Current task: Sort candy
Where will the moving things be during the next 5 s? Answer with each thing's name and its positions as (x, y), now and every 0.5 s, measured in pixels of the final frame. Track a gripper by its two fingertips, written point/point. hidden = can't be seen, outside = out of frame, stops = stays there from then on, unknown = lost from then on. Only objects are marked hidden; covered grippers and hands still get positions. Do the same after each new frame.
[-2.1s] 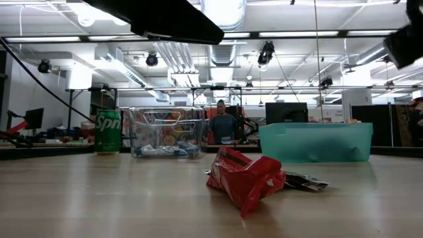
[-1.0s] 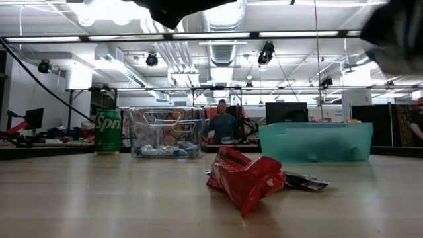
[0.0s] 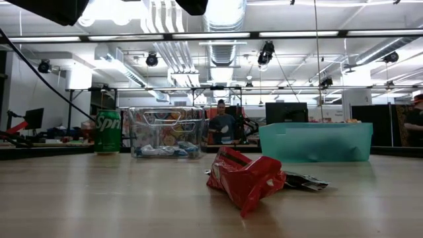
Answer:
white and blue candy bar: hidden hidden (278, 2) (219, 38) (177, 85) (177, 143) (174, 147) stops
flat dark brown candy bar: (297, 180) (297, 180) (297, 180) (297, 180) (297, 180) (297, 180) (297, 180) (297, 180) (305, 177) (311, 175) (310, 168)
robot's left gripper: outside outside outside (198, 24)/(198, 24) (179, 77)/(179, 77) (175, 82)/(178, 84) (182, 64)/(185, 64) (185, 42)/(187, 38) (185, 35)/(187, 29) (188, 29)/(190, 21) (189, 26)/(192, 19)
robot's right gripper: outside outside outside outside outside (295, 8)/(291, 24) (302, 57)/(295, 68) (291, 138)/(284, 138) (312, 165)/(305, 161) (320, 151)/(314, 151) (318, 168)/(316, 165)

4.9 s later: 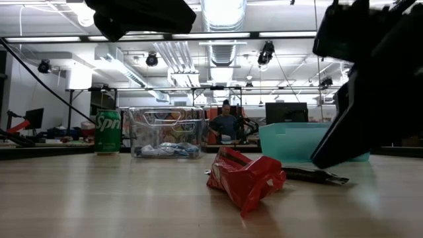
flat dark brown candy bar: (311, 175) (308, 137) (306, 99) (304, 69) hidden hidden hidden (219, 28) (226, 26) (230, 43) (289, 105)
robot's left gripper: (188, 27)/(191, 20) (189, 26)/(192, 18) (189, 25)/(192, 18) outside outside outside (219, 15)/(219, 15) (210, 37)/(210, 37) (219, 30)/(219, 29) (215, 42)/(217, 36) (196, 74)/(200, 65)
robot's right gripper: (321, 161)/(318, 159) (312, 184)/(312, 180) (314, 171)/(314, 171) (320, 15)/(320, 16) outside outside outside (246, 12)/(243, 26) (236, 14)/(233, 22) (224, 31)/(224, 31) (300, 105)/(300, 105)

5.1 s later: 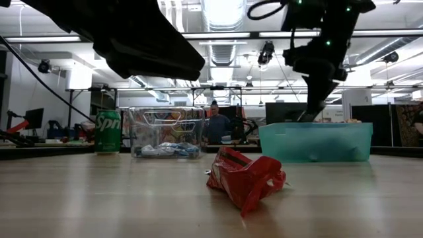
flat dark brown candy bar: (308, 122) (308, 153) stops
red KitKat packet: (245, 178) (245, 178) (245, 178) (246, 172) (243, 164) (207, 35) (201, 2) (205, 0) (208, 1) (261, 77) (290, 120)
robot's left gripper: (196, 73)/(200, 64) (194, 77)/(195, 67) (216, 58)/(207, 48) (238, 155)/(223, 176) (228, 165)/(225, 168) (204, 34)/(203, 34) outside outside outside (197, 7)/outside (197, 8)/outside
robot's right gripper: (311, 110)/(311, 110) (309, 112)/(313, 112) (310, 89)/(309, 94) (323, 78)/(319, 86) (319, 77)/(315, 85) (287, 21)/(279, 35) outside outside outside (254, 71)/(255, 71) (284, 110)/(286, 109)

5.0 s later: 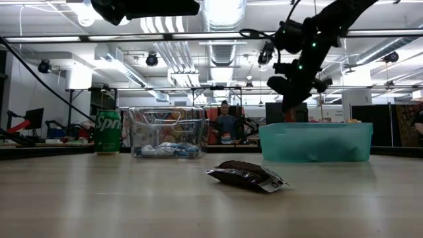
puffy brown candy packet: (246, 176) (246, 176) (246, 176) (246, 176) (246, 176) (247, 174) (263, 114) (276, 71) (281, 77) (286, 82) (291, 96)
robot's left gripper: (197, 8)/outside (199, 9)/outside (194, 13)/outside (213, 40)/(204, 26) (240, 134)/(235, 141) (233, 168)/(229, 182) (239, 153)/(239, 154) (260, 60)/(260, 60) (262, 62)/(262, 62) (259, 62)/(262, 55) (224, 65)/(227, 61)
robot's right gripper: (284, 110)/(286, 109) (277, 107)/(284, 107) (270, 79)/(275, 84) (299, 42)/(295, 55) (331, 28)/(320, 47) (335, 29)/(322, 51) (337, 38)/(314, 62) (305, 58)/(288, 72) (290, 47)/(279, 57) (290, 50)/(290, 51) (289, 81)/(289, 81)

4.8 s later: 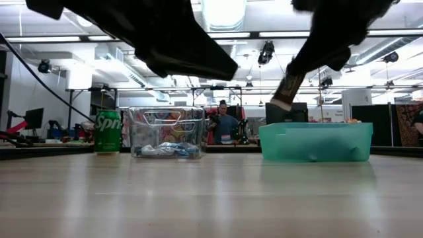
puffy brown candy packet: (290, 85) (292, 114) (297, 129) (301, 144) (301, 153) stops
robot's left gripper: (230, 74)/(232, 69) (223, 62)/(226, 56) (220, 67)/(223, 62) (219, 69)/(222, 63) (218, 70)/(222, 64) (216, 71)/(219, 66) (169, 12)/(168, 6) (157, 12)/(156, 5) (166, 18)/(165, 11) (196, 21)/(196, 14) (197, 21)/(197, 14)
robot's right gripper: (294, 73)/(294, 73) (292, 99)/(292, 99) (295, 117)/(297, 118) (303, 118)/(310, 121) (310, 87)/(314, 96) outside outside outside outside outside outside

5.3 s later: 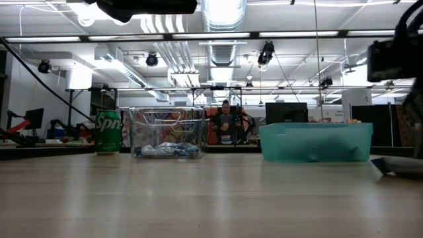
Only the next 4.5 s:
white candy bar with dark lettering: (410, 167) (408, 173) (408, 173) (410, 171) (405, 171) (394, 172) (381, 166) (365, 151) (349, 137) (321, 113)
robot's left gripper: (194, 6)/outside (198, 20)/(196, 11) (217, 32)/(218, 25) (224, 33)/(226, 28) (227, 33)/(228, 29) (227, 33)/(229, 28) (227, 33)/(229, 28) (227, 31)/(229, 26) outside outside
robot's right gripper: outside (310, 74)/(310, 74) (416, 101)/(413, 102) outside outside/(421, 190) (399, 130)/(386, 132) (409, 99)/(388, 109) (401, 199)/(393, 192) (372, 172)/(371, 171) (273, 76)/(274, 77)

